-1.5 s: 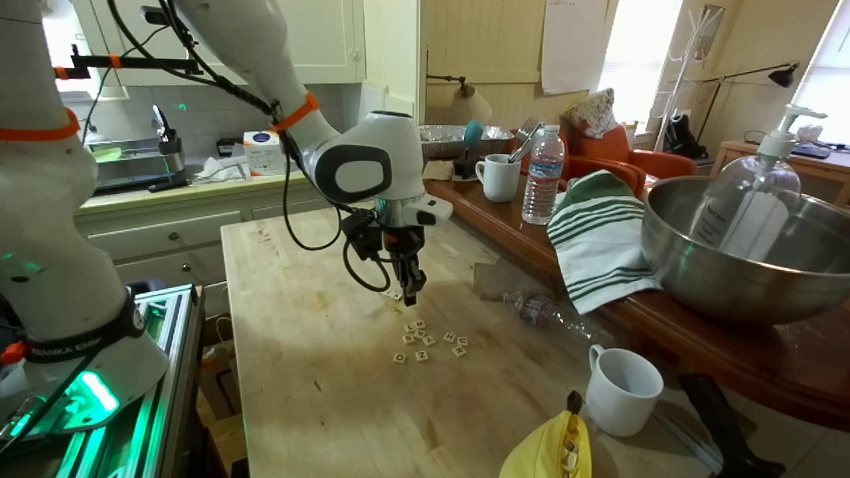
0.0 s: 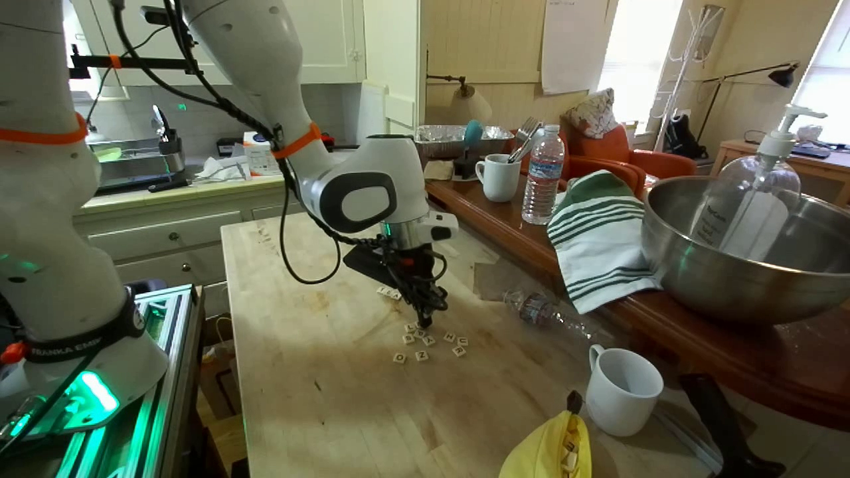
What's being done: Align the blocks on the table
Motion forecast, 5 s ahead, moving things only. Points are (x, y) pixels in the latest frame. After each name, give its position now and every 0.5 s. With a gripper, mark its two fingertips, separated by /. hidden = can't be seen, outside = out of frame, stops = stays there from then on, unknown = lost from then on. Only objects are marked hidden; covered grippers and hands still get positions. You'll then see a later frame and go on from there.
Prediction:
small cream letter tile: (420, 324) (419, 318) (415, 311) (412, 306) (409, 303) (408, 302) (406, 301) stops
gripper: (427, 325)/(426, 325) (426, 319)/(425, 319) (422, 311)/(422, 311) (416, 307)/(415, 306) (411, 304)/(411, 304) (411, 304)/(411, 303) (407, 301)/(407, 301) (406, 300)/(406, 300) stops

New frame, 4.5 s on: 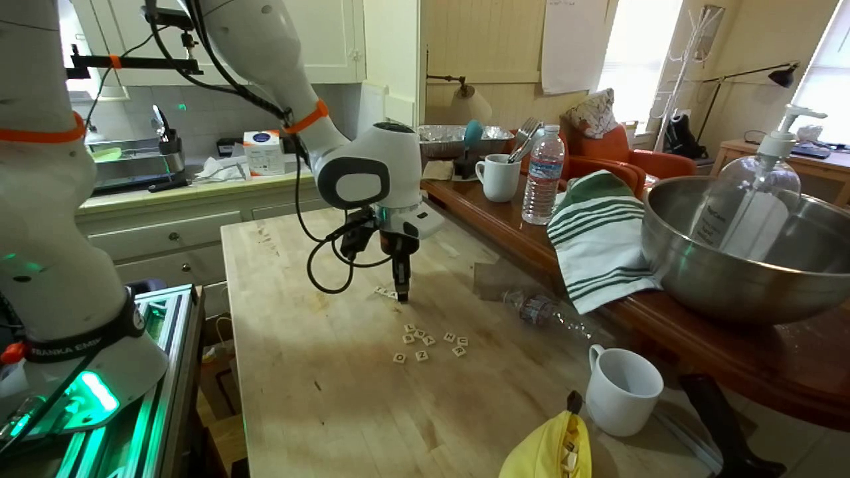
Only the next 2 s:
gripper: (403, 300)/(403, 299) (401, 297)/(401, 297) (400, 290)/(400, 290) (396, 284)/(396, 283) (399, 282)/(388, 277)

